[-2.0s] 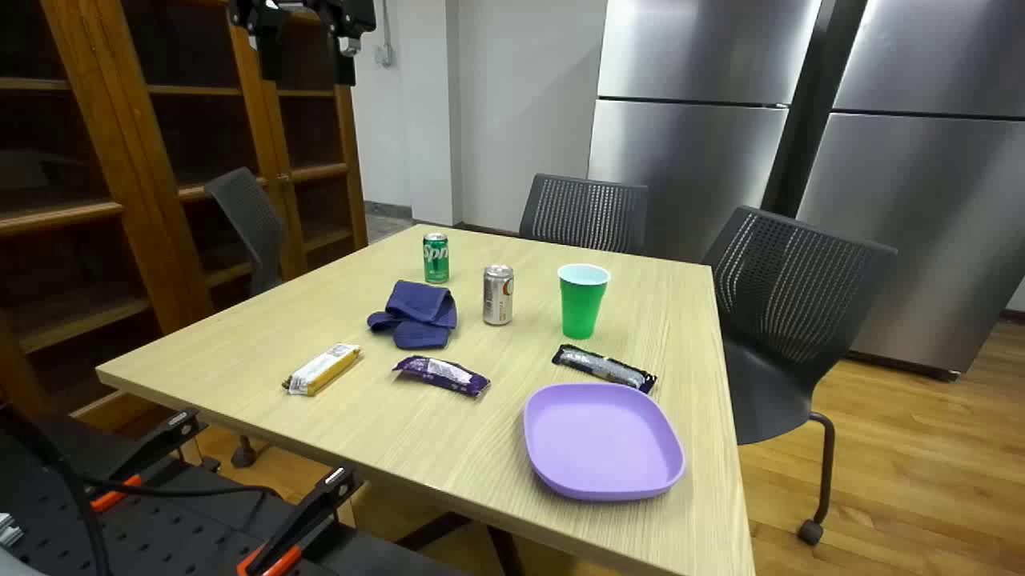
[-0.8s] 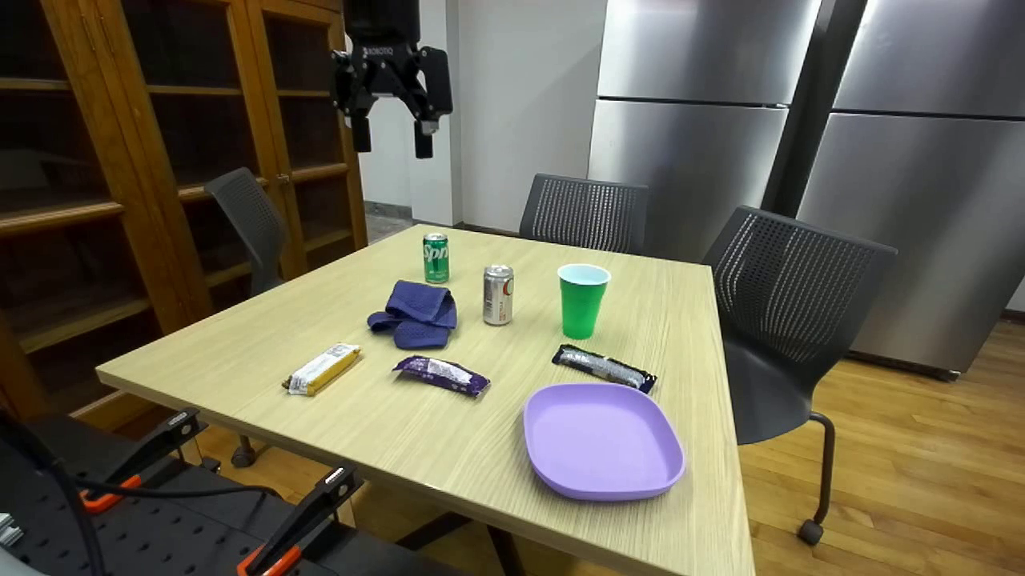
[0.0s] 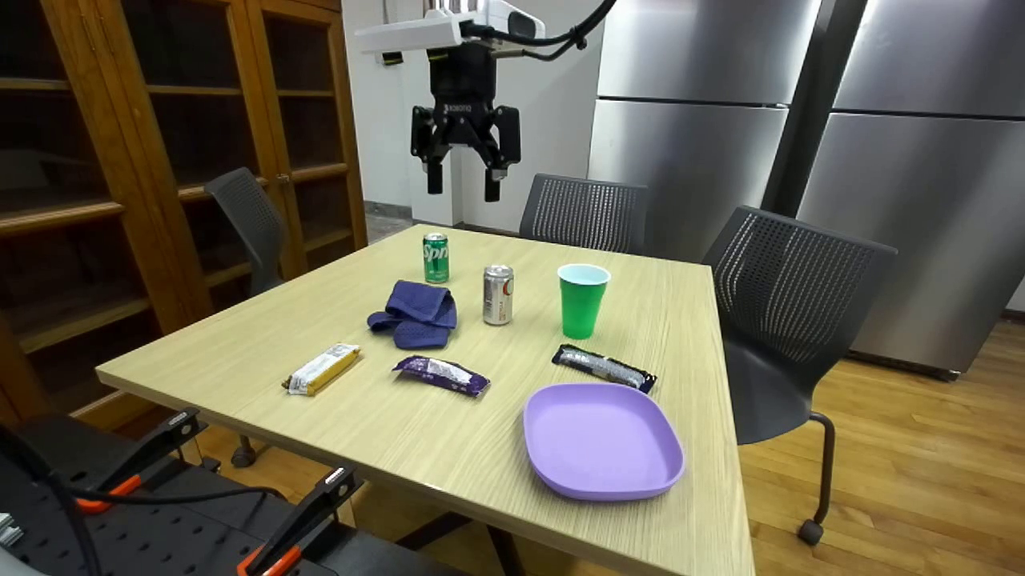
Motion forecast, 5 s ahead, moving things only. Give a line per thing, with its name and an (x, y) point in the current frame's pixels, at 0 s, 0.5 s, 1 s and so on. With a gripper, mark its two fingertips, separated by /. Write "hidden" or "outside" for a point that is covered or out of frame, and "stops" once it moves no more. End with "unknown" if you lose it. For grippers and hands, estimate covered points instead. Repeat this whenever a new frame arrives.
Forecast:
gripper: (493, 201)/(438, 194) (516, 227)/(465, 217) (543, 250)/(493, 237) (569, 270)/(523, 256) (590, 286)/(548, 272) (593, 287)/(551, 273) (590, 289)/(549, 275) (577, 307)/(544, 289) (578, 323)/(550, 304) (590, 339)/(564, 317) (602, 353)/(579, 330)

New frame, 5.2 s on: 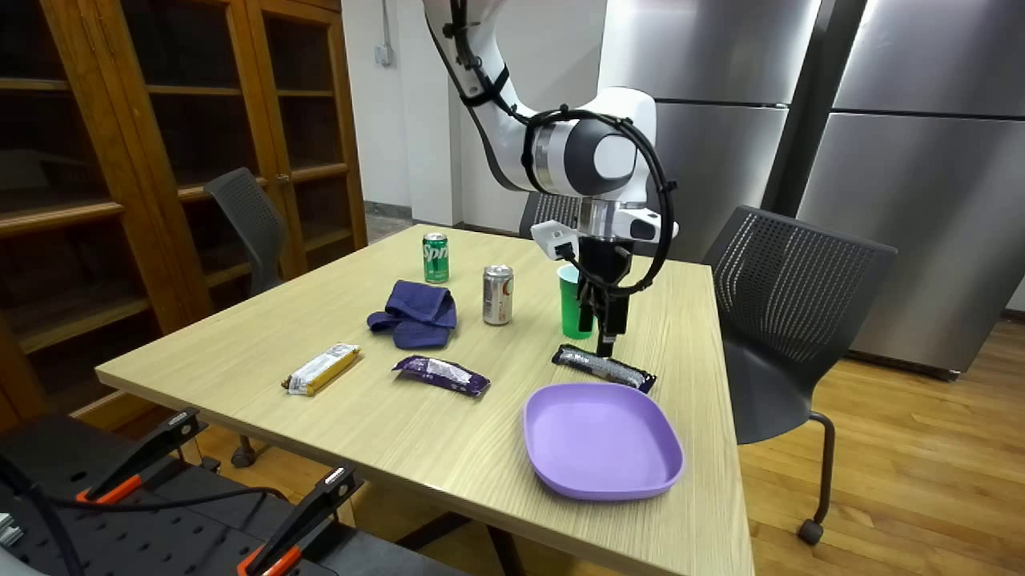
black and silver snack bar: (604, 368) (604, 368) (604, 368) (604, 368) (604, 368) (604, 368) (603, 364) (605, 362) (608, 353) (612, 347) (607, 344)
gripper: (605, 357)/(584, 334) (611, 365)/(594, 342) (612, 369)/(601, 346) (611, 373)/(604, 350) (611, 376)/(604, 353) (609, 377)/(604, 354) (609, 375)/(606, 360) (610, 371)/(609, 365) (613, 362)/(612, 356) (621, 355)/(619, 349) (617, 353)/(614, 347)

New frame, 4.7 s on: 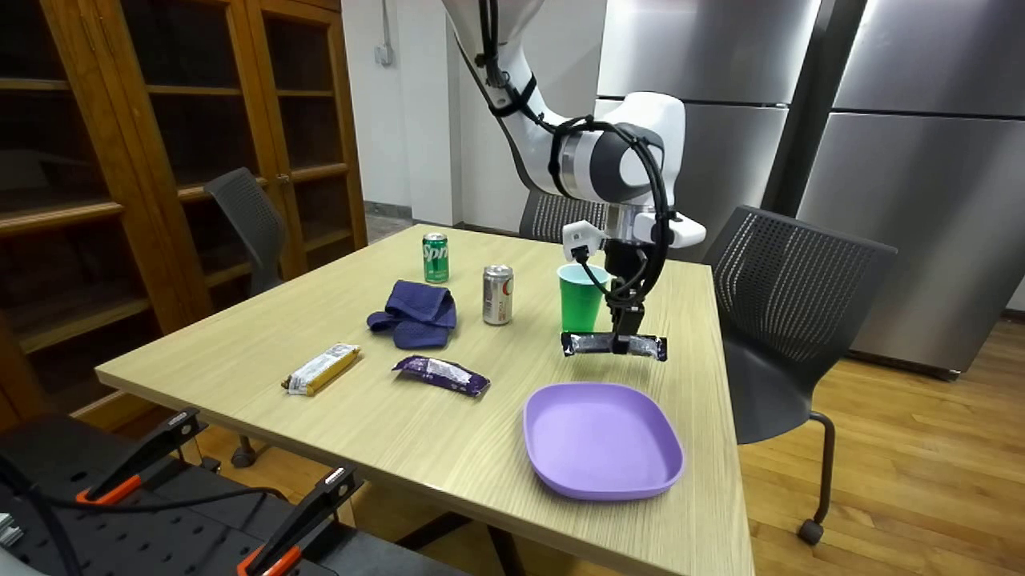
black and silver snack bar: (613, 344) (601, 344) (585, 352) (582, 367) (579, 382) (574, 397) (577, 401) stops
gripper: (621, 354)/(618, 348) (611, 353)/(607, 346) (593, 362)/(588, 355) (591, 375)/(587, 368) (588, 393)/(583, 386) (583, 407)/(578, 400) (590, 413)/(585, 405) (595, 414)/(589, 407) (607, 408)/(588, 387) (618, 381)/(591, 355) (603, 361)/(576, 338)

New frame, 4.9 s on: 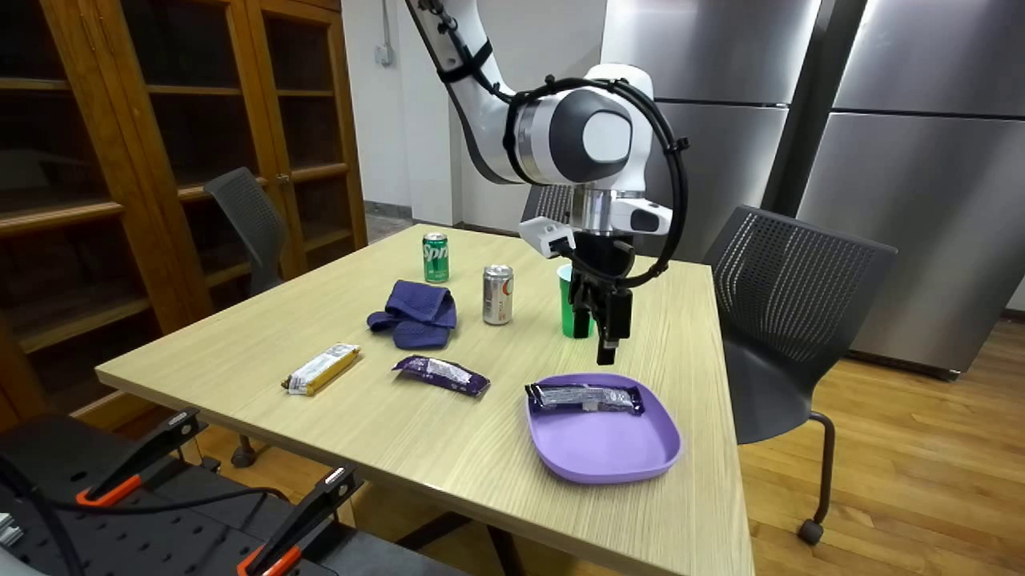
gripper: (607, 364)/(580, 340) (567, 349)/(542, 327) (559, 348)/(535, 326) (555, 352)/(531, 331) (527, 357)/(506, 334) (483, 354)/(472, 330) (449, 360)/(447, 334) (435, 370)/(440, 343) (429, 377)/(438, 350) (432, 383)/(443, 356) (435, 386)/(444, 362)

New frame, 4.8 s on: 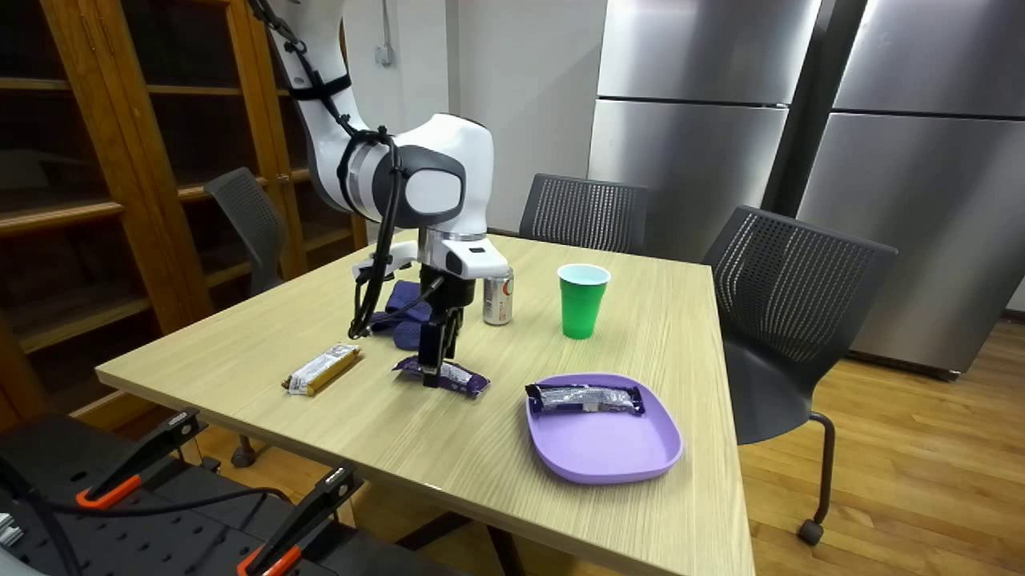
purple snack bar: (442, 374) (440, 374) (439, 374) (456, 356) (472, 338) (510, 341) (548, 358) (577, 374) (593, 391) (594, 404) (594, 413)
gripper: (433, 385)/(445, 358) (437, 384)/(443, 370) (441, 379)/(442, 375) (449, 366)/(451, 361) (475, 345)/(476, 341) (512, 347)/(513, 342) (553, 366)/(553, 360) (580, 383)/(580, 377) (597, 400)/(596, 394) (599, 412)/(598, 406) (599, 417)/(597, 408)

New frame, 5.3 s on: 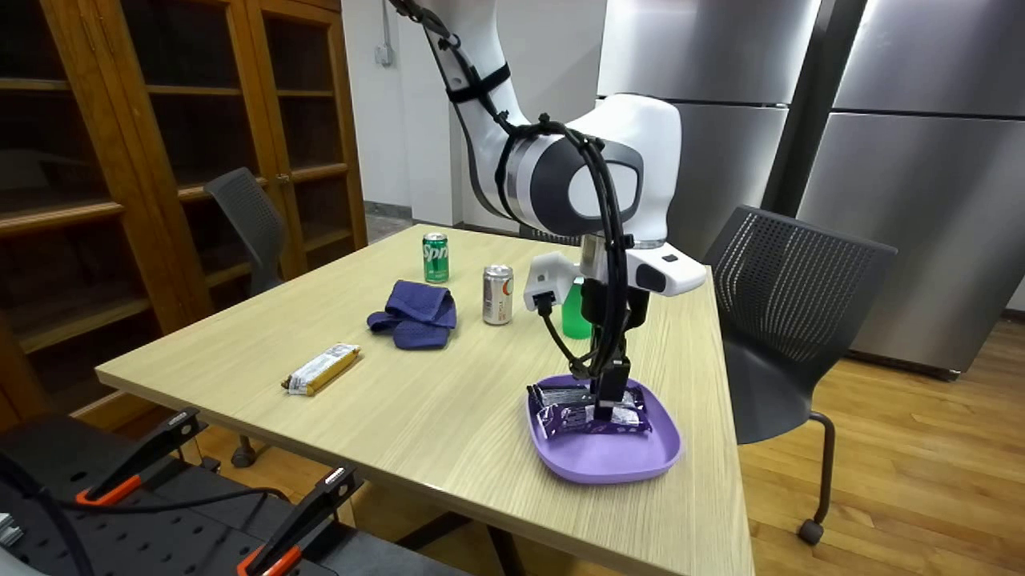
gripper: (604, 419)/(597, 396) (609, 407)/(595, 369) (593, 389)/(577, 352) (560, 369)/(544, 333) (516, 361)/(499, 327) (481, 354)/(461, 321) (444, 343)/(417, 313) (400, 330)/(367, 305) (354, 321)/(316, 300) (340, 320)/(300, 301) (344, 325)/(301, 308)

